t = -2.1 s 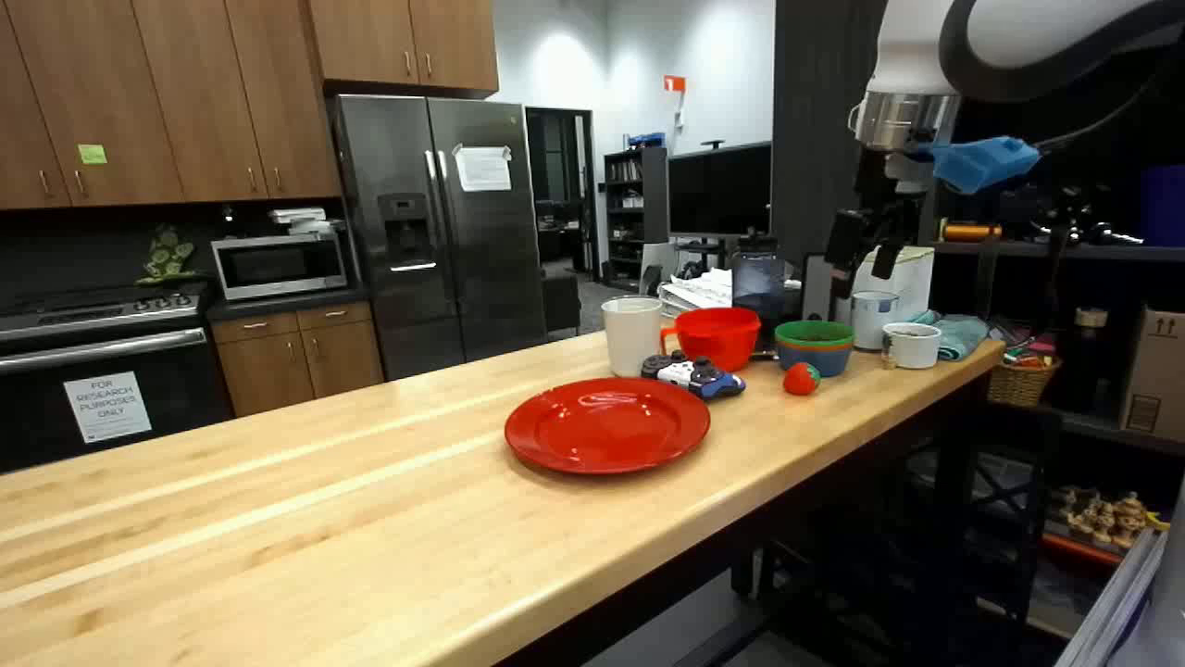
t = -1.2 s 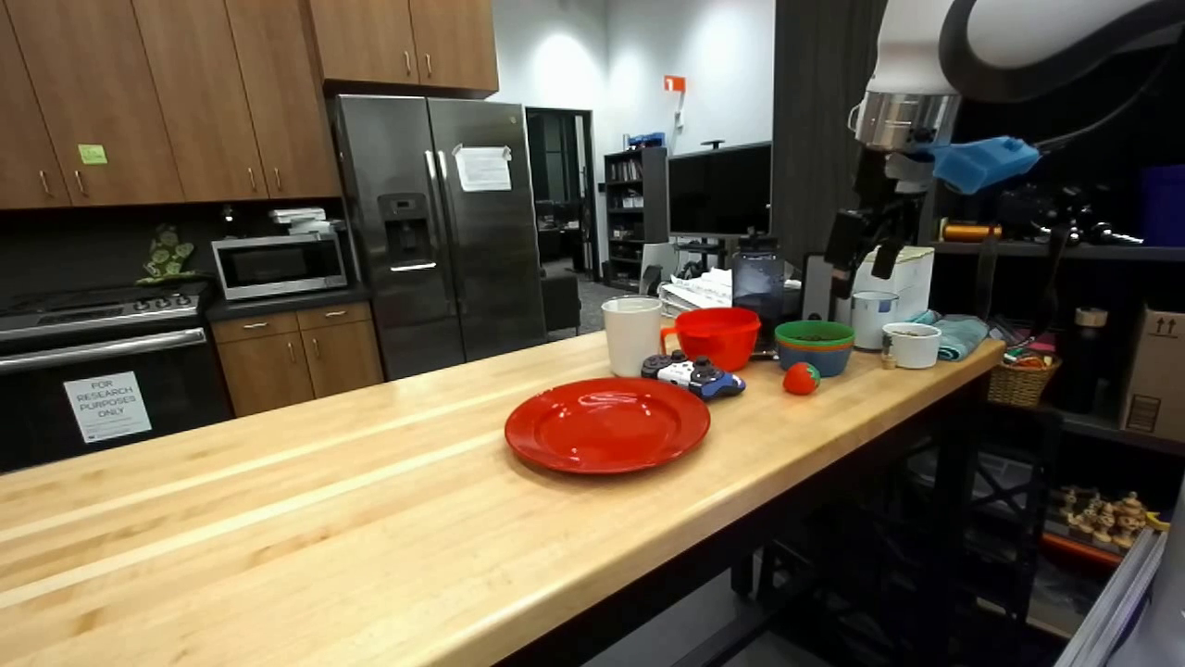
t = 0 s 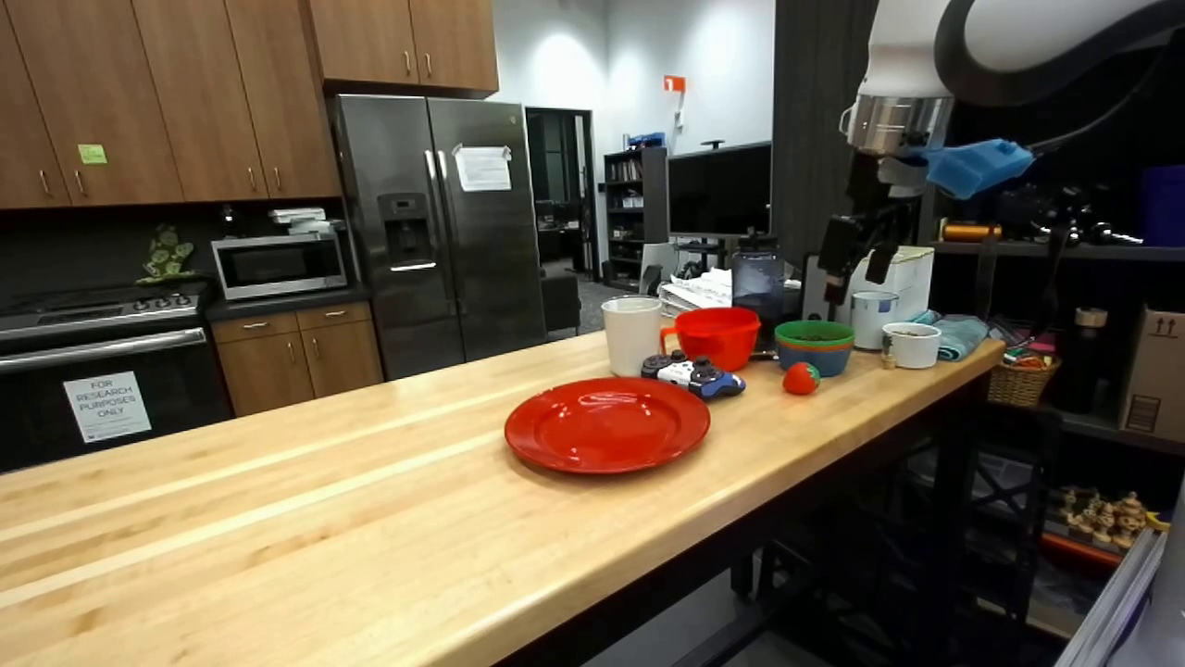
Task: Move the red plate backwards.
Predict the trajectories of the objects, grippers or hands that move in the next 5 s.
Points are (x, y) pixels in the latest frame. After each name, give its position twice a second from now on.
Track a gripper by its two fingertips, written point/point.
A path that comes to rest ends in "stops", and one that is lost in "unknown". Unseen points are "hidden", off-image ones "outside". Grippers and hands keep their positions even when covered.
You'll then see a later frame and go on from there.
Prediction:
gripper: (870, 284)/(833, 304) (811, 344)/(779, 371) (760, 446)/(749, 467) (740, 490)/(740, 491) (727, 517)/(727, 518) (725, 518)/(725, 519) (682, 434)/(682, 434) (671, 409)/(671, 410) (677, 412)/(677, 413) (716, 487)/(716, 488) (716, 488)/(716, 488)

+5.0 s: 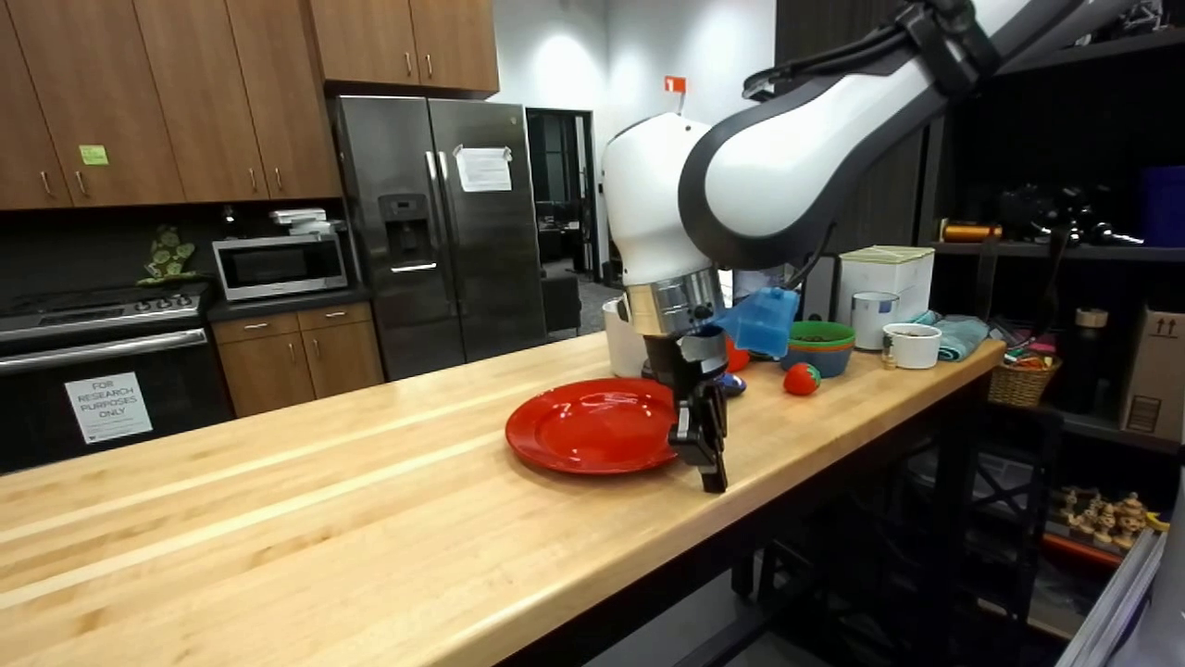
red plate: (607, 424) (606, 424) (586, 420) (576, 414) (564, 406) (555, 401) (546, 396) stops
gripper: (716, 488)/(716, 488) (683, 485)/(683, 485) (631, 481)/(630, 482) (617, 474)/(617, 474) (628, 450)/(628, 451) (628, 445)/(628, 445) (611, 437)/(611, 437) (606, 436)/(606, 436) (643, 407)/(643, 407) (719, 345)/(718, 345) (791, 316)/(781, 325)

